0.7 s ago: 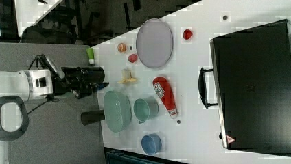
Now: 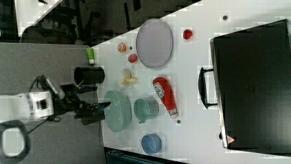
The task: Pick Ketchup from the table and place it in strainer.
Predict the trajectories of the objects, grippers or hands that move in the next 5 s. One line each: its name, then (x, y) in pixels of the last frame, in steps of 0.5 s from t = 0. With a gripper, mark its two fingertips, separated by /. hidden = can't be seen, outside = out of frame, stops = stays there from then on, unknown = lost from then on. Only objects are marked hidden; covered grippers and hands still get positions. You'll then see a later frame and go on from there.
red ketchup bottle: (165, 95) (165, 95) (165, 95) (165, 95) (162, 95) (151, 94) (140, 94) (121, 96) (114, 100) (114, 104) (114, 108)
robot gripper: (110, 103)/(97, 88) (130, 98)/(120, 88) (151, 93)/(143, 87) (165, 91)/(159, 89) (168, 95)/(163, 93) (156, 94)/(152, 92) (145, 93)/(141, 92) (125, 96)/(121, 95) (118, 100)/(114, 99) (118, 105)/(114, 104) (118, 110)/(114, 109)

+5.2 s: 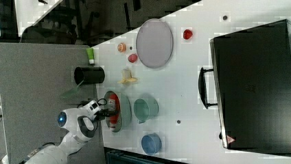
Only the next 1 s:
robot gripper: (118, 112)/(114, 111) (117, 105)/(109, 101) (115, 98)/(104, 92)

